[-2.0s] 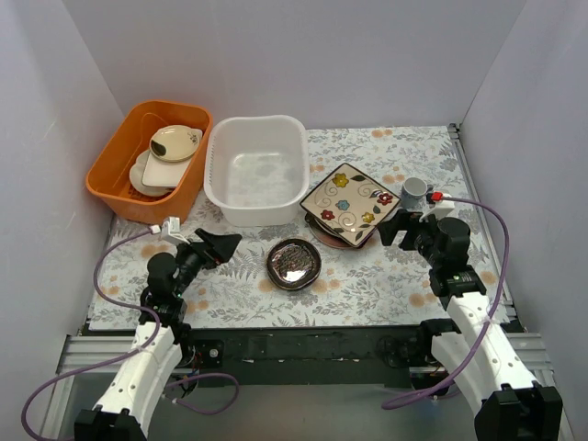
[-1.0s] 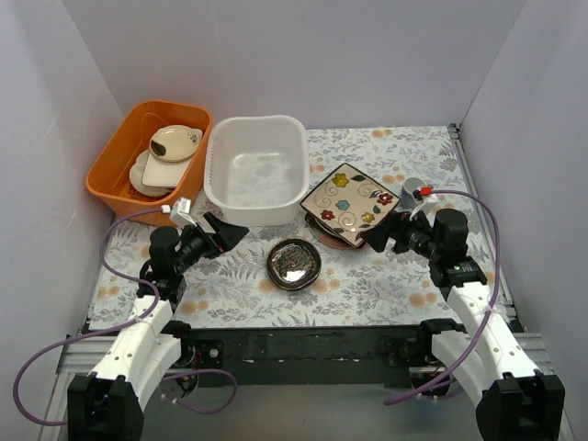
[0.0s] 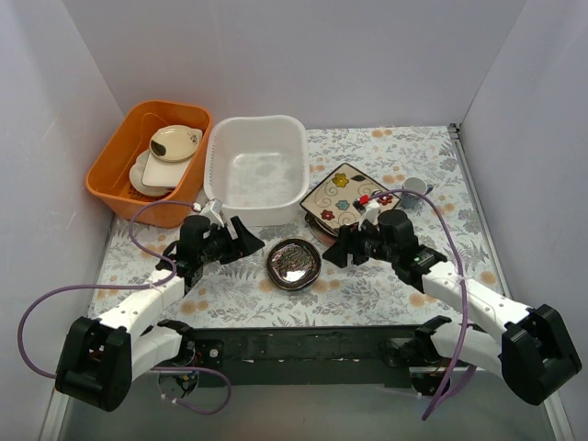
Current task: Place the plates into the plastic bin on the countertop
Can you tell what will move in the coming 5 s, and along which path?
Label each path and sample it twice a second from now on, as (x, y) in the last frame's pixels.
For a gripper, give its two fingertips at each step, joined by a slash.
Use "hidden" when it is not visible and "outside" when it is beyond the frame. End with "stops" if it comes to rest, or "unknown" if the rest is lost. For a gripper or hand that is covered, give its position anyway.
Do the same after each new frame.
clear pinkish glass plate: (293, 263) (293, 263) (293, 263) (292, 263) (292, 263) (292, 263) (292, 261) (291, 257) (291, 253) (291, 250) (292, 247)
robot's left gripper: (246, 250)/(263, 243) (248, 252)/(265, 246) (251, 255)/(266, 250) (256, 254)/(270, 250) (261, 254)/(273, 251) (266, 256)/(271, 255) (266, 255)/(268, 254) (265, 250)/(266, 250) (264, 246)/(265, 246) stops
robot's right gripper: (322, 255)/(338, 248) (315, 260)/(328, 255) (316, 264)/(323, 260) (317, 266)/(320, 265) (317, 265)/(319, 264) (317, 265)/(319, 265) (317, 265)/(319, 264) (315, 263)/(318, 261) (312, 260)/(319, 257) (308, 264)/(326, 254) (310, 264)/(329, 252)

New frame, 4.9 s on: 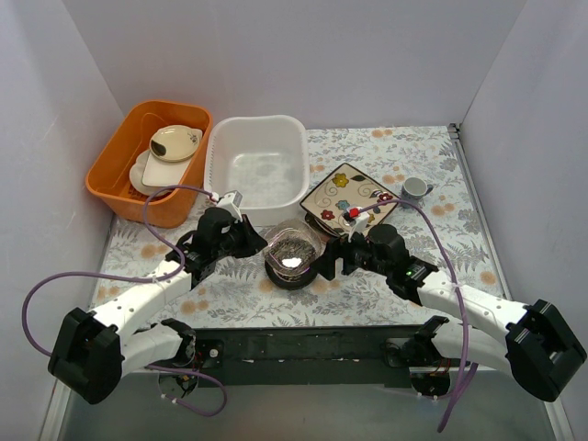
clear pinkish glass plate: (292, 248) (291, 243) (294, 222) (293, 199) (287, 177) (282, 158) (276, 163) (273, 176) (273, 186) stops
robot's left gripper: (265, 242)/(266, 242) (263, 239)/(264, 239) (265, 217)/(267, 217) (265, 198)/(267, 197) (259, 180)/(260, 180) (254, 157)/(256, 156) (247, 162)/(248, 161) (248, 178)/(249, 177) (246, 184)/(252, 182) (241, 184)/(269, 176) (240, 166)/(270, 158)
robot's right gripper: (310, 264)/(329, 252) (310, 262)/(329, 250) (311, 265)/(329, 251) (311, 265)/(329, 252) (311, 269)/(329, 256) (310, 272)/(328, 259) (309, 271)/(327, 258) (309, 273)/(326, 261) (309, 274)/(327, 264) stops

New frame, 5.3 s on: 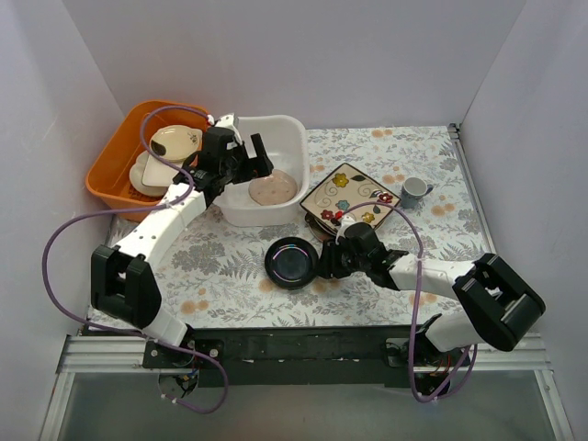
black round plate: (291, 263) (289, 266) (291, 262) (295, 255) (298, 249) (302, 244) (303, 242) (305, 242) (305, 241) (300, 240) (297, 234)
robot's left gripper: (241, 172)/(271, 165) (237, 189)/(267, 182) (239, 196)/(268, 190) (244, 207)/(271, 203) (255, 217)/(279, 216) (269, 223)/(288, 224) (278, 232)/(295, 233) (288, 239)/(290, 239) (289, 239)/(291, 239) (283, 238)/(285, 238) (281, 233)/(283, 233)
robot's right gripper: (313, 271)/(322, 269) (314, 264)/(314, 264) (318, 258)/(318, 258) (323, 251)/(323, 251) (326, 247)/(326, 247) (330, 243)/(330, 243) (330, 241)/(330, 241) (332, 239)/(332, 239) (332, 240)/(333, 240) (320, 240)/(338, 236) (319, 240)/(341, 235)

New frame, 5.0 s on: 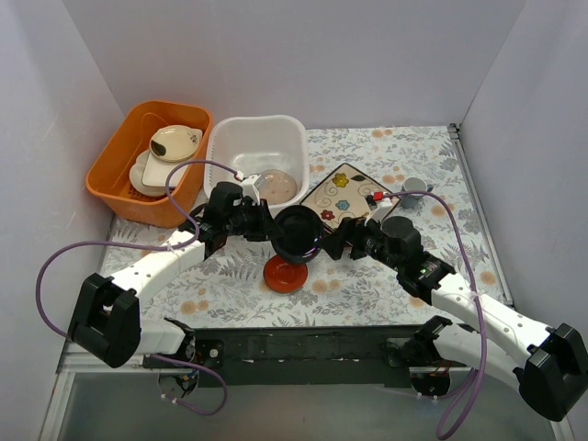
black round plate: (297, 234) (298, 218) (297, 194) (287, 175) (275, 153) (269, 151) (269, 161) (270, 170) (268, 181) (267, 182) (270, 186)
robot's left gripper: (281, 233)/(283, 233) (279, 225)/(282, 225) (282, 194)/(284, 194) (268, 175)/(270, 175) (259, 157)/(261, 156) (254, 156)/(256, 155) (255, 166)/(257, 165) (256, 175)/(258, 174) (255, 185)/(257, 184) (250, 185)/(255, 183) (245, 188)/(261, 181)
robot's right gripper: (319, 240)/(341, 235) (320, 240)/(342, 234) (320, 242)/(342, 237) (318, 246)/(340, 240) (317, 247)/(339, 242) (316, 249)/(338, 243) (316, 250)/(337, 244) (314, 255)/(334, 249) (312, 262)/(331, 255) (310, 267)/(328, 260) (304, 278)/(318, 274)

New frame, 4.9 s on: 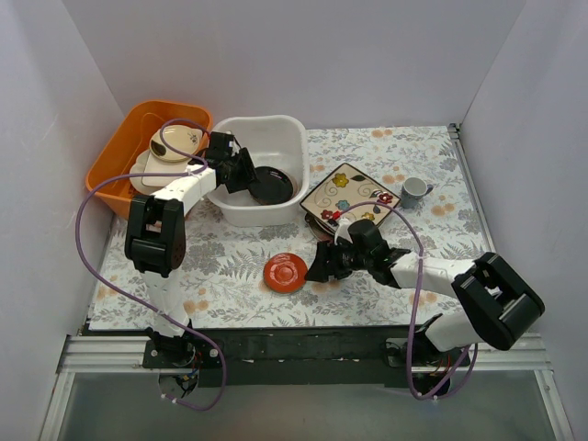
small red plate: (285, 273) (285, 273) (281, 273) (280, 274) (284, 270) (288, 267) (290, 261) (294, 255) stops
robot's left gripper: (246, 187)/(260, 181) (236, 176)/(262, 164) (237, 181)/(264, 168) (234, 199)/(260, 190) (240, 228)/(264, 219) (249, 239)/(270, 232) (261, 242)/(279, 238) (269, 248)/(282, 246) (278, 255)/(285, 254) (285, 257)/(287, 257) (285, 257)/(286, 257)
robot's right gripper: (305, 277)/(319, 272) (296, 276)/(308, 274) (299, 273)/(299, 273) (300, 270)/(300, 270) (303, 267)/(303, 267) (306, 264)/(306, 264) (310, 257)/(310, 257) (313, 252)/(313, 252) (314, 250)/(314, 250) (317, 255)/(317, 255) (310, 256)/(320, 253)

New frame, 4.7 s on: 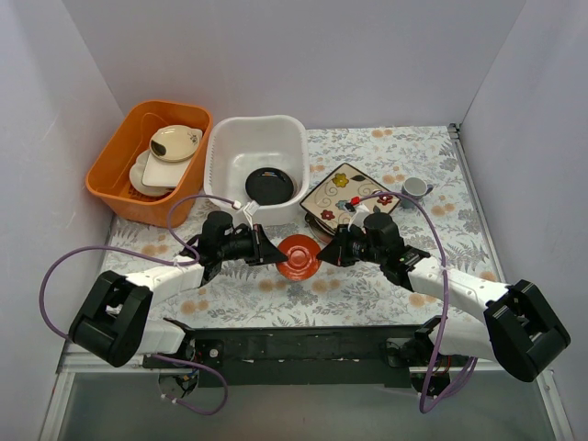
small red plate: (298, 257) (295, 257) (293, 254) (295, 231) (296, 196) (285, 165) (275, 157) (273, 168) (272, 178) (272, 184) (274, 187)
robot's left gripper: (285, 257)/(287, 257) (282, 258)/(284, 258) (280, 258)/(282, 258) (281, 231)/(283, 231) (283, 198)/(285, 197) (272, 168)/(273, 167) (263, 161)/(265, 160) (262, 173)/(264, 172) (261, 183)/(263, 182) (256, 190)/(265, 186) (246, 183)/(273, 173)
robot's right gripper: (317, 255)/(318, 255) (308, 254)/(322, 250) (310, 256)/(328, 248) (311, 259)/(329, 250) (311, 260)/(329, 252) (311, 262)/(329, 254) (310, 266)/(328, 258) (309, 266)/(327, 259) stops

